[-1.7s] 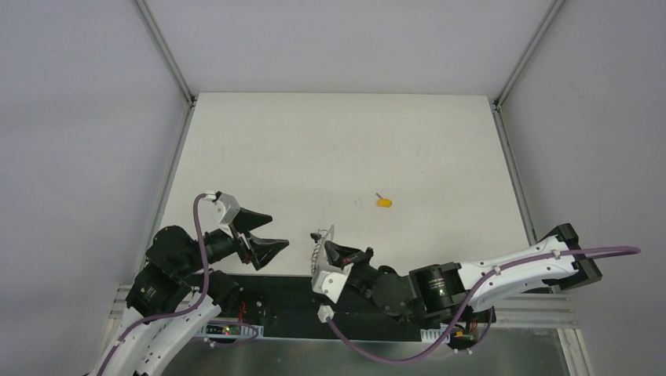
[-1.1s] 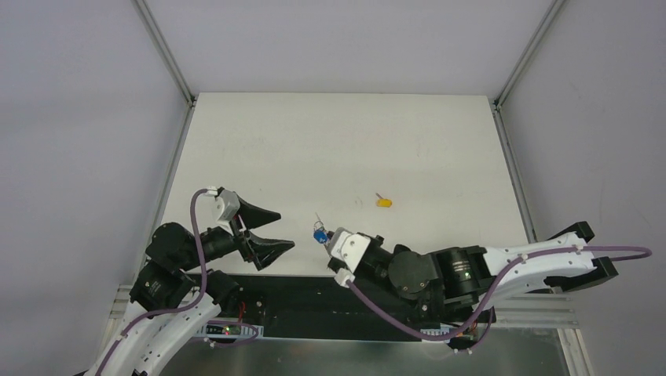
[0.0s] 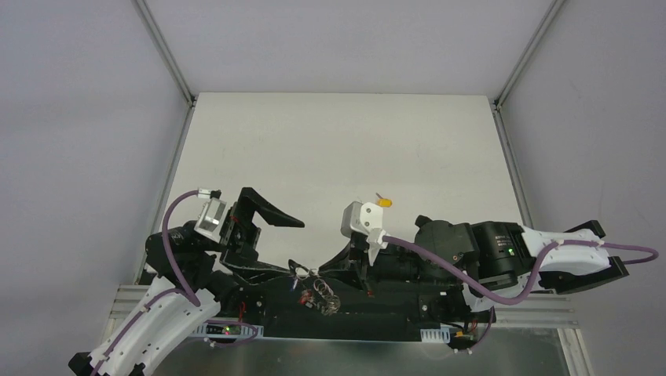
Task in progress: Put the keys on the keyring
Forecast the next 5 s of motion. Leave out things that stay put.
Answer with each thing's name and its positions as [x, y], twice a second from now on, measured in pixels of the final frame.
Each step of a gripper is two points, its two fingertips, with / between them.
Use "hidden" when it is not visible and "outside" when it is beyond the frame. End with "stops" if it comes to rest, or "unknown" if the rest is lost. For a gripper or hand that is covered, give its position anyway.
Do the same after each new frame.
metal keyring plate with small rings: [315, 287] [310, 284] [309, 286] [307, 282] [309, 285] [311, 285] [305, 284] [297, 288] stops
key with blue tag: [295, 281] [291, 280] [289, 284] [289, 280] [286, 283] [288, 279] [297, 281] [316, 296] hidden hidden hidden
key with red tag: [306, 298] [304, 293] [307, 301] [309, 292] [304, 298] [301, 300] [289, 299] [270, 294] [264, 294] stops
robot's left gripper: [303, 224]/[290, 270] [305, 242]/[284, 287] [306, 247]/[284, 291] [306, 247]/[284, 290] [305, 249]/[285, 288] [295, 272]/[294, 273] [293, 278]/[292, 279] stops
robot's right gripper: [318, 269]/[318, 268] [310, 270]/[310, 270] [308, 268]/[308, 267] [305, 267]/[305, 267] [306, 266]/[306, 265] [302, 263]/[302, 262] [317, 262]/[317, 262] [334, 279]/[334, 278] [329, 278]/[329, 278] [332, 281]/[332, 281] [342, 291]/[342, 291]

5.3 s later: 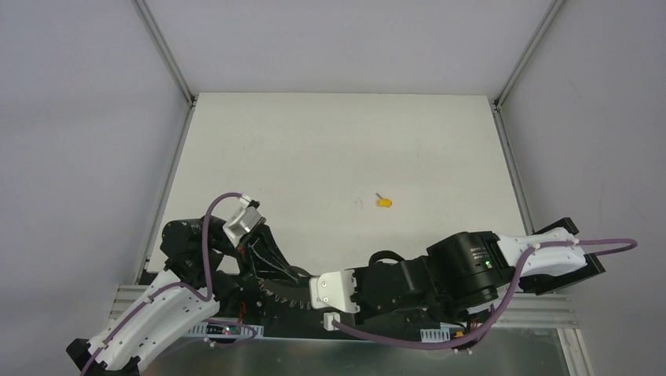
metal keyring plate with small rings: [292, 287] [292, 287] [292, 288] [291, 289] [287, 291] [286, 286] [292, 274] [294, 272] [299, 269] [298, 258] [294, 261]
key with blue tag: hidden hidden hidden hidden hidden hidden hidden hidden [327, 275] [326, 260] [323, 262]
robot's left gripper: [298, 279]/[297, 280] [298, 278]/[298, 279] [298, 278]/[297, 279] [296, 280]/[296, 281] [296, 282]/[295, 283] [300, 272]/[300, 273] [305, 255]/[305, 256] [305, 255]/[305, 256] [306, 252]/[306, 253] [303, 239]/[303, 240] [297, 242]/[297, 243]
robot's right gripper: [343, 289]/[343, 289] [343, 286]/[343, 285] [340, 288]/[340, 288] [337, 291]/[337, 290] [334, 289]/[334, 289] [337, 290]/[337, 290] [333, 296]/[333, 295] [341, 285]/[341, 285] [355, 267]/[363, 243] [341, 260]/[354, 240] [330, 258]/[340, 241]

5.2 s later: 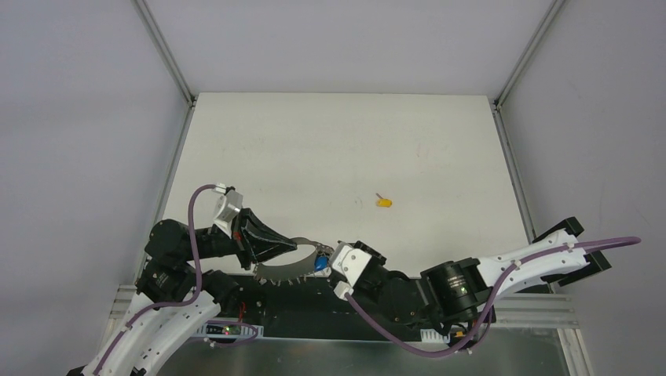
metal keyring plate with small rings: [292, 262] [291, 261] [292, 261] [290, 263] [291, 267] [310, 278] [340, 292] [341, 279] [314, 267] [327, 263] [311, 256]
key with blue tag: [322, 263] [319, 262] [321, 260] [320, 264] [321, 269] [323, 276] hidden [319, 269] [313, 254] hidden hidden
key with red tag: [261, 280] [261, 280] [261, 281] [260, 283] [261, 284] [276, 284] hidden hidden [289, 262] hidden [312, 273]
robot's left gripper: [297, 242]/[297, 243] [296, 242]/[296, 243] [296, 242]/[296, 243] [296, 243]/[296, 244] [298, 247]/[298, 248] [297, 249]/[297, 253] [301, 244]/[301, 248] [305, 237]/[302, 249] [311, 229]/[307, 243] [308, 231]/[303, 247] [306, 231]/[300, 248]
robot's right gripper: [328, 257]/[338, 242] [329, 257]/[338, 243] [335, 248]/[335, 248] [334, 256]/[334, 256] [336, 258]/[336, 258] [336, 270]/[336, 270] [339, 272]/[339, 272] [334, 261]/[335, 260] [324, 255]/[325, 255] [311, 243]/[311, 242] [307, 234]/[307, 234]

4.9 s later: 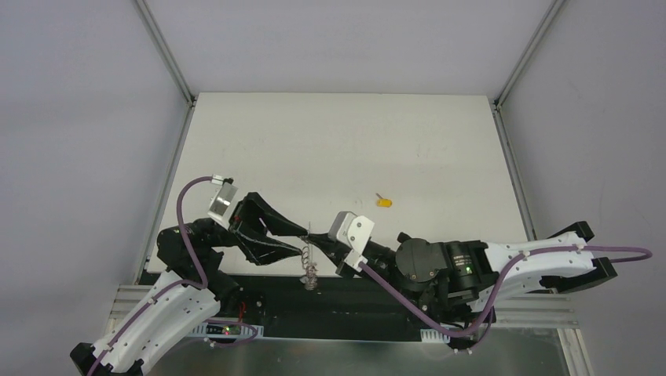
metal keyring plate with small rings: [309, 257] [315, 255] [306, 256] [304, 254] [314, 262] [316, 265] [308, 265] [310, 266] [307, 256] [298, 250] [293, 254]
key with red tag: [312, 273] hidden [312, 267] [308, 268] [333, 280] [332, 281] [320, 278] [325, 275] [317, 268] [301, 260] [295, 267]
robot's left gripper: [306, 231]/[300, 248] [305, 234]/[300, 246] [306, 237]/[303, 244] [308, 236]/[305, 243] [309, 234]/[303, 248] [306, 237]/[303, 246] [305, 240]/[305, 241] [306, 241]/[306, 242] [305, 237]/[305, 238] [298, 233]/[298, 235] [293, 236]/[292, 237]
robot's right gripper: [308, 235]/[308, 235] [304, 234]/[304, 233] [301, 233]/[301, 233] [301, 236]/[301, 235] [302, 238]/[302, 238] [301, 241]/[301, 240] [302, 239]/[302, 239] [314, 236]/[317, 230] [326, 252]/[333, 233] [306, 262]/[312, 240] [293, 249]/[297, 238]

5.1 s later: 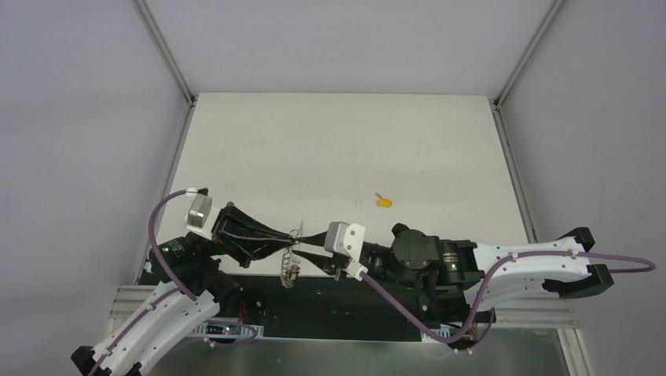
metal keyring plate with small rings: [292, 254] [298, 259] [297, 258] [299, 261] [300, 261] [311, 256] [339, 260] [365, 269] [373, 265] [385, 262] [391, 258]
key with blue tag: hidden hidden hidden hidden hidden hidden [330, 246] [365, 254] [373, 250] [377, 247] [387, 244]
key with red tag: [295, 269] [315, 276] [308, 271] [317, 277] [312, 276] [316, 267] [346, 272] [370, 280] [366, 279] [386, 273] [393, 272]
robot's left gripper: [292, 236]/[291, 238] [292, 237]/[291, 238] [292, 239]/[292, 241] [292, 241]/[291, 243] [293, 245]/[293, 246] [298, 243]/[294, 254] [309, 228]/[306, 241] [337, 200]/[340, 207] [362, 183]/[369, 186] [368, 185]/[378, 186] [375, 195]/[384, 196]
robot's right gripper: [292, 249]/[295, 239] [293, 249]/[295, 241] [294, 247]/[295, 242] [294, 247]/[294, 247] [297, 247]/[297, 247] [312, 239]/[312, 239] [341, 248]/[341, 248] [369, 258]/[369, 258] [385, 254]/[385, 254] [390, 249]/[391, 249] [394, 247]/[394, 246]

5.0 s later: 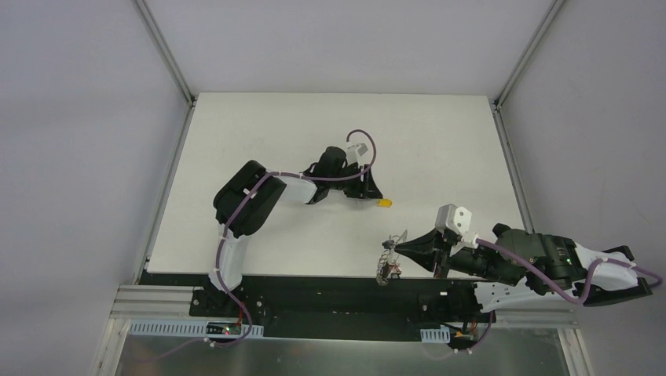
metal keyring plate with small rings: [391, 258] [384, 259] [390, 259] [383, 259] [376, 257] [380, 256] stops
key with yellow tag: [383, 201] [384, 201] [385, 196] [371, 194] [332, 228] stops
key with red tag: [394, 272] [376, 272] [395, 269] [379, 271] [365, 270] [384, 266] [378, 269] [382, 269] [375, 268] [373, 267] [381, 265]
robot's left gripper: [374, 194]/[383, 195] [381, 199]/[383, 199] [383, 196]/[384, 196] [367, 190]/[368, 190] [328, 210]/[335, 212] [317, 214]/[326, 216] [311, 221]/[320, 223] [318, 214]/[327, 218] [318, 214]/[327, 218] stops

